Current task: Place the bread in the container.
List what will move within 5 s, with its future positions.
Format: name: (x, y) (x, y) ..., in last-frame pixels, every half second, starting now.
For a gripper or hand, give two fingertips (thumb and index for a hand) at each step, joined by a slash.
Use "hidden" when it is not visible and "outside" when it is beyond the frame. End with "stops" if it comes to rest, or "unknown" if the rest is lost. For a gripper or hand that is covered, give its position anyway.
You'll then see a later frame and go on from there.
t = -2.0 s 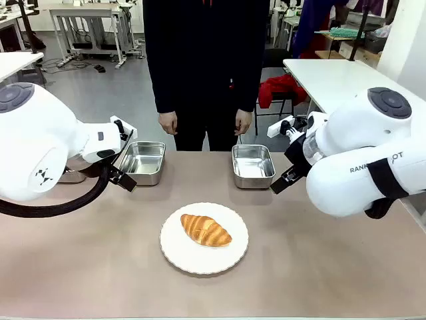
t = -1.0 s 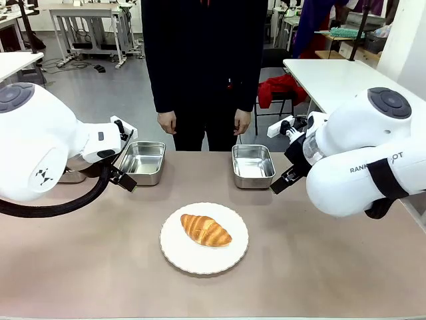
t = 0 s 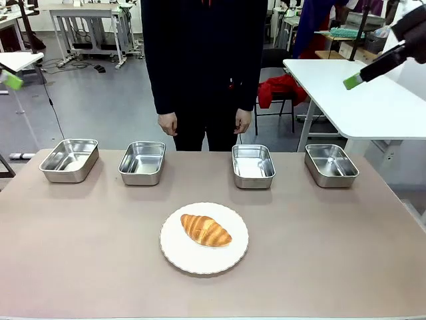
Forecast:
robot's left gripper: (21, 87)/(17, 77) (12, 89)/(11, 77) outside outside outside outside stops
robot's right gripper: (361, 77)/(344, 85) (362, 79)/(346, 88) (408, 62)/(394, 67) outside outside stops

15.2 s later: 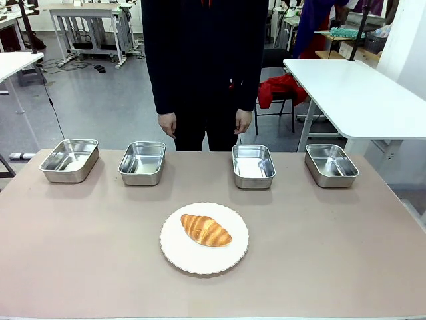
hand on the left: (173, 133)/(175, 138) (173, 133)/(175, 138) (174, 133)/(175, 138) (174, 132)/(175, 138) (174, 132)/(175, 138) (174, 132)/(175, 137) (174, 132)/(175, 137) (166, 132)/(166, 137) (129, 132)/(122, 137) (100, 131)/(87, 139) (100, 130)/(87, 139)
hand on the right: (237, 129)/(235, 133) (237, 129)/(235, 133) (237, 129)/(235, 133) (237, 128)/(235, 133) (237, 128)/(235, 133) (237, 128)/(235, 133) (237, 128)/(235, 133) (237, 129)/(234, 133) (237, 129)/(235, 134) (241, 128)/(239, 133) (255, 127)/(254, 131)

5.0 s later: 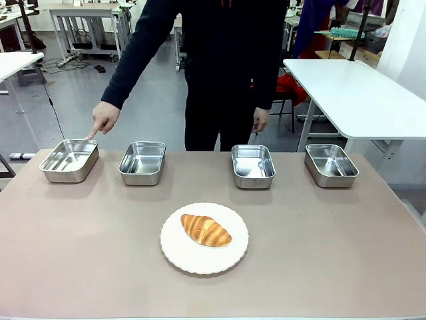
hand on the right: (255, 127)/(254, 131) (264, 127)/(262, 132) (263, 129)/(261, 134) (245, 130)/(243, 135) (238, 129)/(236, 133) stops
robot's left gripper: outside outside outside outside outside outside (47, 147)/(79, 130) (100, 168)/(128, 148) (107, 163)/(134, 142) (152, 178)/(176, 158) (185, 202)/(206, 181)

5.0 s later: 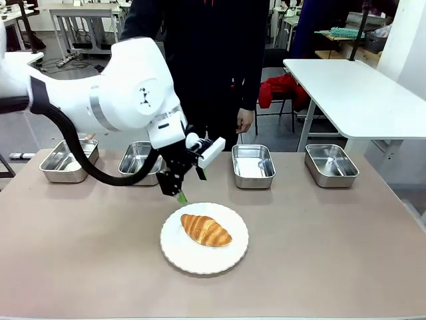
golden croissant: (206, 230) (206, 230) (206, 230) (206, 230) (206, 230) (206, 230) (205, 229) (205, 228) (197, 208) (158, 168) (119, 151)
robot's left gripper: (185, 202)/(206, 181) (192, 211)/(212, 190) (196, 221)/(216, 199) (199, 234)/(218, 213) (199, 244)/(218, 223) (199, 247)/(217, 225) (203, 247)/(217, 230) (204, 243)/(213, 232) (204, 234)/(212, 225) (163, 173)/(165, 162) (121, 161)/(117, 153)

